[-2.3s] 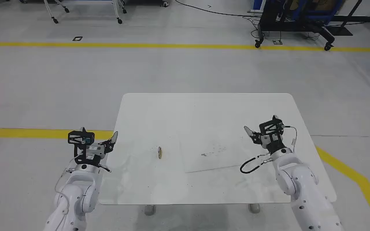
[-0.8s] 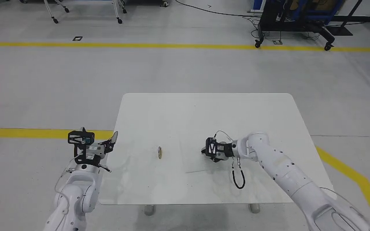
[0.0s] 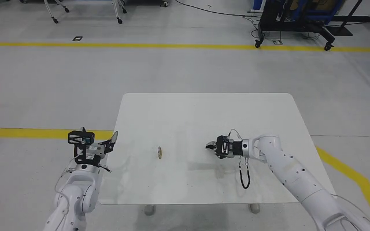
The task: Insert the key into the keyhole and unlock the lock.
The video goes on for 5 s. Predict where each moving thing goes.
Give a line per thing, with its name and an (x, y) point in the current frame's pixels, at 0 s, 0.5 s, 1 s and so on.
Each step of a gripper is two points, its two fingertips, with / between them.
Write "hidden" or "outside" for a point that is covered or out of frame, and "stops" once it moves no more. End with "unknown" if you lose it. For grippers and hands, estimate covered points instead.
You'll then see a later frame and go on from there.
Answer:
small silver key: (206, 148) (207, 148) (208, 148) (208, 148) (208, 148) (207, 147) (211, 141) (217, 130) (213, 121) (209, 118) (204, 123)
robot's left gripper: (84, 128)/(121, 133) (86, 129)/(123, 134) (145, 121)/(171, 143) (175, 121)/(194, 147) (178, 124)/(194, 149) (178, 122)/(194, 146) (168, 111)/(189, 137) (164, 112)/(185, 139) (181, 118)/(196, 142) (188, 122)/(197, 136) (190, 122)/(191, 127)
robot's right gripper: (205, 149)/(205, 149) (207, 149)/(207, 149) (207, 149)/(207, 149) (207, 149)/(207, 149) (207, 149)/(207, 149) (207, 149)/(207, 149) (210, 140)/(210, 140) (218, 133)/(218, 132) (214, 116)/(214, 116) (211, 117)/(211, 117) (209, 117)/(209, 117)

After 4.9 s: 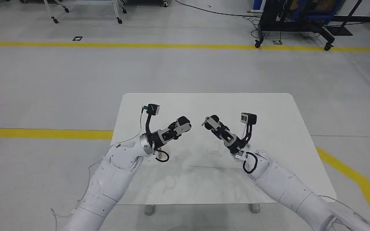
small silver key: (205, 122) (201, 125) (200, 125) (200, 126) (200, 126) (199, 127) (198, 127) (197, 127) (198, 132) (201, 139) (201, 141)
robot's left gripper: (189, 121)/(189, 126) (195, 123)/(196, 126) (197, 125)/(199, 127) (199, 127)/(200, 128) (199, 128)/(199, 128) (196, 124)/(196, 124) (194, 125)/(198, 127) (196, 126)/(196, 126) (196, 127)/(196, 127) (200, 138)/(200, 139) (201, 141)/(201, 141)
robot's right gripper: (207, 118)/(207, 118) (203, 122)/(203, 121) (201, 122)/(201, 122) (202, 122)/(202, 122) (201, 123)/(201, 123) (202, 123)/(202, 123) (200, 125)/(200, 125) (199, 126)/(199, 125) (206, 131)/(199, 124) (206, 147)/(209, 132) (202, 144)/(203, 139)

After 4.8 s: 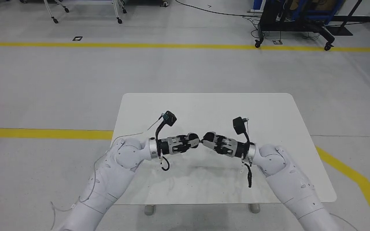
small silver key: (201, 141) (201, 142) (202, 143) (202, 144) (204, 141) (217, 129) (226, 125) stops
robot's left gripper: (201, 141)/(201, 141) (201, 141)/(202, 142) (202, 142)/(202, 142) (202, 143)/(202, 143) (201, 139)/(201, 140) (181, 119)/(193, 134) (181, 120)/(196, 138) (149, 138)/(174, 158) (151, 151)/(172, 165) (156, 149)/(168, 155) (159, 151)/(163, 153)
robot's right gripper: (202, 143)/(203, 137) (201, 144)/(202, 140) (201, 143)/(201, 142) (203, 142)/(203, 141) (202, 143)/(202, 143) (218, 130)/(218, 130) (228, 126)/(228, 126) stops

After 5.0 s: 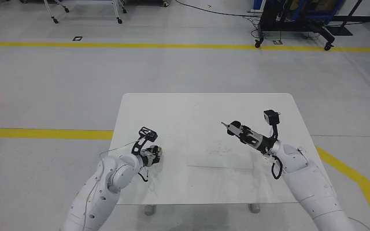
brass padlock: (160, 152) (160, 153) (160, 153) (160, 153) (161, 155) (161, 156) (162, 157) (163, 159) (167, 156) (173, 149) (179, 141)
robot's left gripper: (159, 151)/(163, 153) (157, 148)/(165, 152) (161, 151)/(162, 152) (159, 152)/(159, 152) (161, 153)/(161, 153) (162, 154)/(162, 154) (163, 155)/(165, 156) (161, 155)/(165, 157) (162, 153)/(162, 153) (166, 150)/(166, 150) (179, 138)/(180, 138)

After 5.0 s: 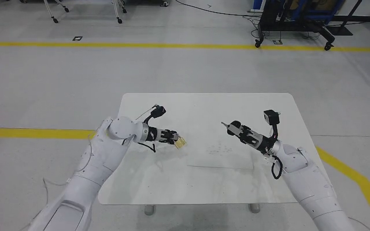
small silver key: (226, 125) (226, 125) (226, 125) (226, 125) (226, 125) (220, 128) (217, 133) (214, 133) (211, 133) (208, 133) (206, 133)
brass padlock: (179, 141) (182, 140) (182, 140) (193, 137) (195, 128) stops
robot's left gripper: (179, 138)/(180, 138) (182, 137)/(182, 137) (182, 137)/(182, 137) (193, 135)/(193, 135) (196, 127)/(196, 126) (196, 126)/(196, 126) (196, 126)/(196, 126) (196, 126)/(196, 126) (197, 123)/(197, 123) (197, 125)/(197, 125) (196, 126)/(197, 126)
robot's right gripper: (228, 126)/(228, 126) (228, 126)/(228, 126) (228, 126)/(228, 126) (228, 126)/(228, 126) (228, 126)/(228, 126) (222, 128)/(222, 128) (218, 133)/(218, 133) (217, 134)/(217, 134) (210, 136)/(210, 136) (209, 133)/(209, 133) (208, 132)/(208, 132)

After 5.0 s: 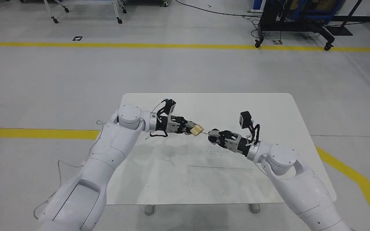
small silver key: (206, 133) (207, 132) (203, 129) (204, 129) (203, 129) (199, 131) (197, 132) (200, 130) (198, 133) (197, 132) (196, 130)
brass padlock: (196, 129) (194, 124) (194, 124) (194, 124) (193, 124) (192, 125) (190, 124) (190, 126) (190, 126) (189, 124) (189, 122)
robot's left gripper: (196, 126)/(197, 126) (195, 121)/(195, 120) (194, 121)/(195, 121) (194, 121)/(194, 121) (194, 121)/(194, 121) (194, 121)/(194, 121) (193, 121)/(193, 121) (193, 123)/(194, 123) (193, 123)/(193, 123) (193, 120)/(193, 119) (192, 115)/(192, 114)
robot's right gripper: (208, 132)/(208, 132) (209, 130)/(209, 130) (205, 127)/(205, 128) (206, 127)/(206, 128) (205, 127)/(205, 127) (200, 131)/(200, 131) (202, 128)/(202, 128) (201, 128)/(202, 129) (201, 131)/(201, 131) (196, 135)/(196, 136) (197, 130)/(197, 130)

